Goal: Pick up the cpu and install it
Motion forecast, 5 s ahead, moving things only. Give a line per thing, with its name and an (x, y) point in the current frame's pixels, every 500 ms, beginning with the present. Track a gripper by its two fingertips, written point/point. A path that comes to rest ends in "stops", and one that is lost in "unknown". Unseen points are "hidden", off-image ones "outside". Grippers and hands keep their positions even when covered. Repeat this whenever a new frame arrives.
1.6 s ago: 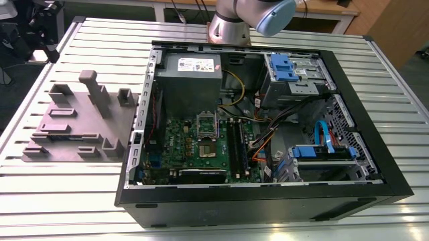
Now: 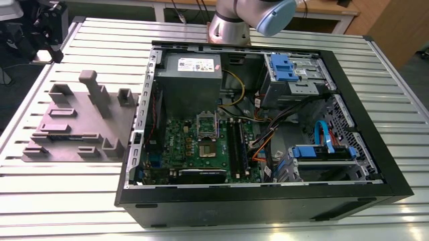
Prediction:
square silver CPU chip: (44, 57) (45, 57) (46, 57) (47, 57) (48, 57) (49, 57) (50, 57) (51, 58) stops
gripper: (58, 65)/(35, 64) (60, 65)/(37, 64) (61, 65)/(38, 64) (62, 65)/(39, 64) (63, 65)/(40, 64) (64, 65)/(41, 64) (66, 65)/(43, 64) stops

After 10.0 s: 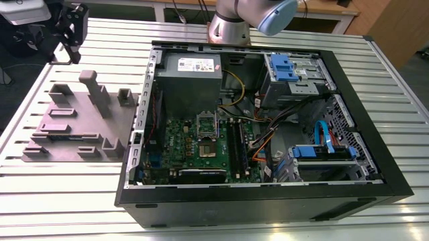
square silver CPU chip: (61, 58) (62, 58) (63, 58) (63, 58) (64, 58) (65, 58) (66, 58) (67, 58) stops
gripper: (76, 65)/(54, 65) (77, 66)/(54, 65) (77, 66)/(55, 65) (78, 66)/(56, 65) (79, 66)/(56, 65) (80, 66)/(57, 65) (81, 66)/(58, 65) (82, 66)/(59, 65) (83, 66)/(60, 65) stops

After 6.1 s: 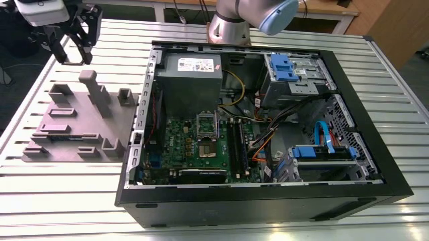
square silver CPU chip: (73, 58) (74, 59) (75, 59) (76, 59) (78, 59) (79, 59) (79, 59) (80, 59) (81, 59) stops
gripper: (88, 66)/(66, 65) (89, 66)/(67, 65) (91, 66)/(68, 65) (92, 66)/(69, 65) (93, 66)/(71, 65) (94, 66)/(71, 65) (95, 66)/(72, 65) (95, 66)/(73, 65) (96, 66)/(74, 65) stops

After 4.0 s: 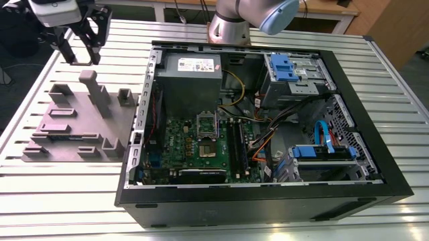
square silver CPU chip: (81, 59) (82, 59) (84, 59) (86, 59) (88, 59) (89, 60) (90, 60) (91, 60) stops
gripper: (96, 66)/(74, 65) (97, 66)/(75, 65) (99, 66)/(77, 65) (102, 66)/(79, 65) (103, 66)/(81, 65) (104, 66)/(82, 65) (105, 66)/(83, 65) (105, 66)/(83, 65) stops

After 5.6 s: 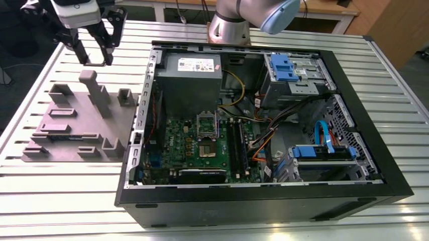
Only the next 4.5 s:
square silver CPU chip: (95, 60) (95, 60) (96, 60) (96, 60) (98, 60) (100, 60) (102, 60) stops
gripper: (109, 66)/(87, 65) (110, 66)/(88, 65) (111, 66)/(88, 65) (111, 66)/(89, 65) (112, 66)/(90, 65) (114, 66)/(92, 66) (117, 66)/(95, 66) stops

